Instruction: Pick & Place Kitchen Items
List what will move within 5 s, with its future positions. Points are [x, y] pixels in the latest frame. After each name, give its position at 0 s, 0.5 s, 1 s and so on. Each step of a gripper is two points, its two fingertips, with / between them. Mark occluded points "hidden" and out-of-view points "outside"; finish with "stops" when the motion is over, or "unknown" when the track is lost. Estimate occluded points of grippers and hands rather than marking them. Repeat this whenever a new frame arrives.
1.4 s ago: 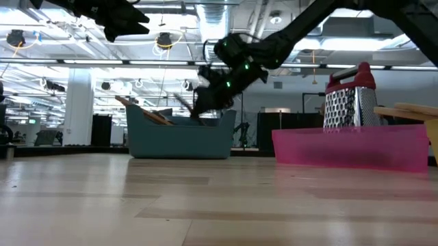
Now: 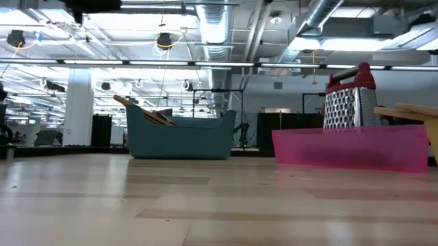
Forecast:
robot's left gripper: [125, 11]/[126, 7] [105, 11]/[105, 11] [115, 35]/[115, 35] [121, 57]/[121, 57] [125, 70]/[125, 70] stops
robot's right gripper: outside outside [303, 7]/[303, 7] [313, 21]/[313, 22] [322, 42]/[322, 42] [323, 49]/[323, 50] [321, 55]/[321, 57] stops

